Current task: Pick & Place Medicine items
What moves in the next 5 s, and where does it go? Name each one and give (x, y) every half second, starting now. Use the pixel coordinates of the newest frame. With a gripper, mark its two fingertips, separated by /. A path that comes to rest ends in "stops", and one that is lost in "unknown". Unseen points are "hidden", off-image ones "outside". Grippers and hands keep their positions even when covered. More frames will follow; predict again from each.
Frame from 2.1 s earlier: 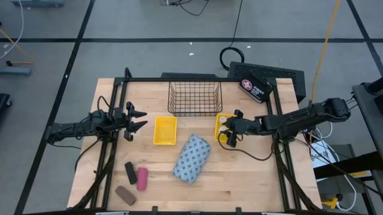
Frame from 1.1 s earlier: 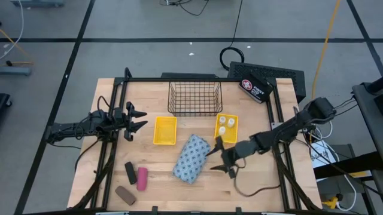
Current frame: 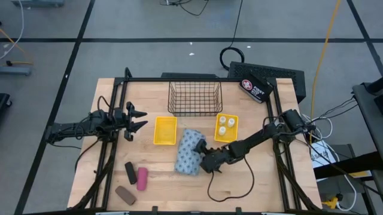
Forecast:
blue patterned pouch: (190, 152) (191, 153) (190, 152) (190, 140) (195, 114) (199, 88) (199, 86) (198, 90) (197, 95) (198, 102) (197, 103)
robot's right gripper: (198, 157)/(193, 150) (196, 157)/(195, 156) (194, 154)/(194, 154) (195, 138)/(195, 138) (199, 92)/(199, 92) (204, 83)/(204, 83) (201, 90)/(201, 89) (196, 94)/(197, 92) (193, 98)/(195, 95) (193, 104)/(194, 99) (201, 98)/(202, 93)

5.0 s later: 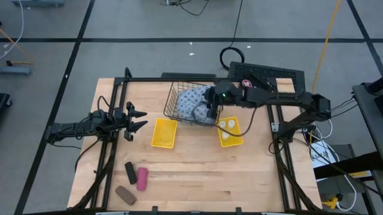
blue patterned pouch: (197, 103) (198, 105) (198, 105) (199, 106) (198, 105) (197, 100) (196, 95) stops
black wire basket: (193, 104) (193, 104) (193, 104) (193, 104) (193, 103) (193, 100) (193, 96) stops
yellow plastic tray: (230, 132) (230, 132) (230, 132) (230, 132) (230, 132) (230, 132) (230, 132) (229, 132) (229, 132) (223, 130) (221, 129)
small white bottle: (225, 135) (225, 135) (225, 135) (225, 135) (225, 135) (225, 135) (225, 135) (225, 135) (225, 135) (219, 133) (217, 132)
robot's right gripper: (201, 98)/(202, 93) (198, 102)/(199, 98) (198, 102)/(199, 99) (196, 113)/(196, 109) (200, 128)/(200, 124) (199, 118)/(200, 114) (204, 111)/(205, 107) (238, 121)/(239, 117) (240, 134)/(240, 131) (232, 128)/(232, 124) (231, 122)/(232, 118)

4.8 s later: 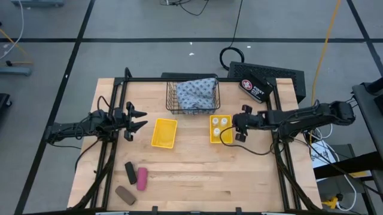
robot's left gripper: (148, 114)/(148, 122) (148, 114)/(148, 122) (148, 114)/(148, 122) (148, 114)/(148, 122) (148, 114)/(148, 122) (148, 114)/(148, 122) (148, 114)/(148, 122) (148, 114)/(147, 121) (148, 112)/(147, 118) (148, 114)/(148, 119) (145, 158)/(149, 161)
robot's right gripper: (231, 123)/(232, 119) (229, 127)/(230, 123) (224, 153)/(223, 149) (221, 146)/(221, 142) (218, 140)/(219, 136) (218, 141)/(218, 137) (238, 125)/(239, 121) (245, 118)/(245, 114) (243, 118)/(244, 115) (240, 121)/(241, 117) (240, 121)/(241, 118)

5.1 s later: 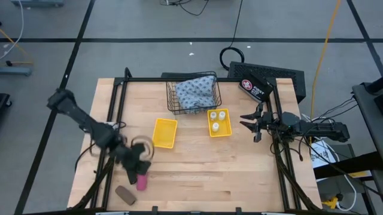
pink bandage roll: (142, 179) (142, 179) (142, 177) (144, 175) (148, 169) (150, 166) (152, 164) (152, 163) (157, 153) (161, 131) (168, 129)
black bandage roll: (130, 173) (130, 173) (130, 172) (130, 170) (131, 167) hidden hidden hidden hidden (132, 164) (132, 164)
brown bandage roll: (126, 195) hidden hidden hidden hidden hidden hidden hidden (139, 177) stops
robot's left gripper: (139, 174)/(146, 176) (139, 205)/(147, 204) (109, 213)/(118, 214) (121, 193)/(130, 194) (143, 167)/(150, 169) (144, 166)/(152, 166) (149, 167)/(157, 167) (151, 166)/(156, 166) (158, 156)/(160, 156) (159, 131)/(161, 131) (166, 131)/(168, 132)

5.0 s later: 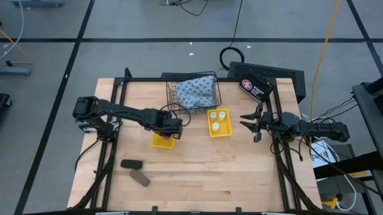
yellow plastic tray: (165, 133) (168, 132) (169, 128) stops
pink bandage roll: (168, 129) (172, 130) stops
robot's left gripper: (166, 131)/(168, 131) (170, 131)/(173, 132) (172, 126)/(174, 126) (171, 125)/(178, 126) (170, 123)/(178, 126) (162, 147)/(169, 151) (149, 165)/(153, 173) (128, 155)/(133, 164) (120, 159)/(123, 167) (133, 152)/(137, 160) (129, 158)/(134, 165)

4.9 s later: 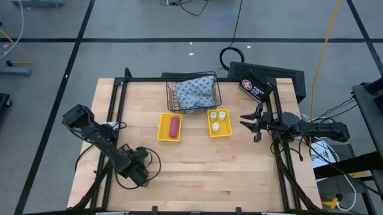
black bandage roll: hidden hidden hidden hidden hidden (169, 119) (168, 121) (166, 124) stops
robot's left gripper: (132, 155)/(137, 162) (130, 157)/(137, 163) (127, 161)/(132, 165) (134, 157)/(138, 158) (148, 134)/(152, 133) (171, 119)/(174, 120) (171, 121)/(173, 121) (166, 123)/(169, 123) (165, 126)/(168, 127) (164, 126)/(170, 127) (163, 124)/(171, 126)

